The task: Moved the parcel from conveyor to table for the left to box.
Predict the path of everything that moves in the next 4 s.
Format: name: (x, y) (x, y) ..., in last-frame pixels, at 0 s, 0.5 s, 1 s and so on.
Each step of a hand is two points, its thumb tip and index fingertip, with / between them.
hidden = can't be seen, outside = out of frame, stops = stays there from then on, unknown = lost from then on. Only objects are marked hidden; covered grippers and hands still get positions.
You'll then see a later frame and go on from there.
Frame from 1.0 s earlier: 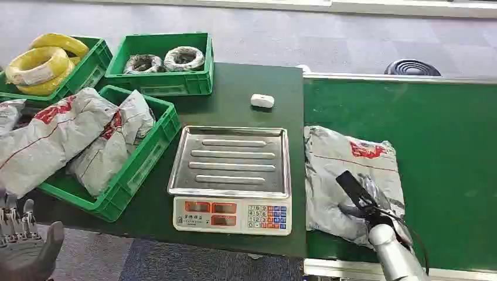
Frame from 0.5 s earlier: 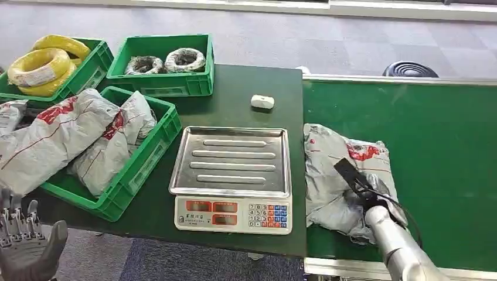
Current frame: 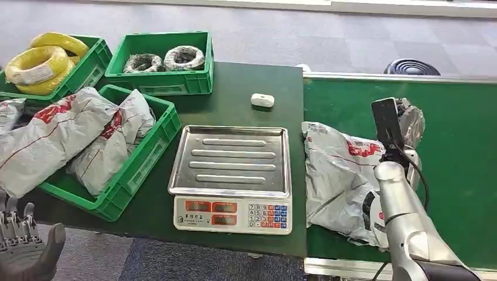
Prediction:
grey plastic parcel with red print: (351, 183) (351, 183) (351, 183) (355, 193) (360, 185) (390, 77) (330, 106) (269, 136) (221, 159)
left robot hand: (59, 225)/(30, 204) (59, 223)/(33, 199) (66, 221)/(40, 197) (66, 221)/(40, 196) (65, 227)/(39, 201) (55, 232)/(26, 208) (71, 219)/(39, 191) (88, 206)/(52, 173) (101, 196)/(63, 159)
right robot hand: (384, 132)/(403, 101) (323, 137)/(344, 109) (332, 189)/(342, 158) (344, 190)/(355, 169) (360, 183)/(368, 161) (382, 105)/(408, 85) (329, 126)/(344, 97) (275, 146)/(280, 110) (232, 163)/(228, 120)

